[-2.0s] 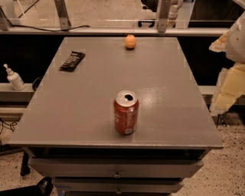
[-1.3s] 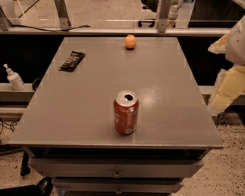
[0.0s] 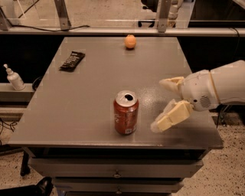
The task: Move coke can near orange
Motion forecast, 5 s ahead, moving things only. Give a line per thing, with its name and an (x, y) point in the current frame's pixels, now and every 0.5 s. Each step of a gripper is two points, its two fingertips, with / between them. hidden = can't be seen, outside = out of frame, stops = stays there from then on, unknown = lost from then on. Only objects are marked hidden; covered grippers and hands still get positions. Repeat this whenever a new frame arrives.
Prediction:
red coke can: (126, 113) (126, 113) (124, 113) (124, 110) (132, 100) (149, 81) (155, 76) (157, 68) (158, 57) (158, 44) (156, 32)
white gripper with yellow fingers: (154, 128)/(161, 82) (134, 137)/(142, 86) (116, 134)/(125, 93) (109, 123)/(119, 95) (120, 110)/(128, 85) (138, 91)/(146, 68) (143, 86)/(151, 63) (145, 77)/(154, 56) (147, 64)/(155, 46) (148, 49)/(155, 35) (146, 36)/(154, 24)

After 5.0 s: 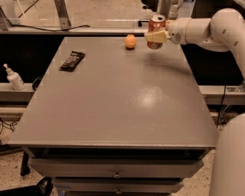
red coke can: (156, 32) (154, 26) (151, 28) (150, 31) (149, 34) (149, 36) stops
white gripper with yellow fingers: (146, 36)/(154, 24) (144, 30)/(152, 20) (141, 30)/(148, 21) (140, 33)/(148, 25) (140, 36)/(147, 28) (139, 38)/(147, 30) (138, 39)/(147, 29) (139, 42)/(149, 29) (140, 44)/(150, 28) (152, 44)/(165, 26) (166, 45)/(186, 22)

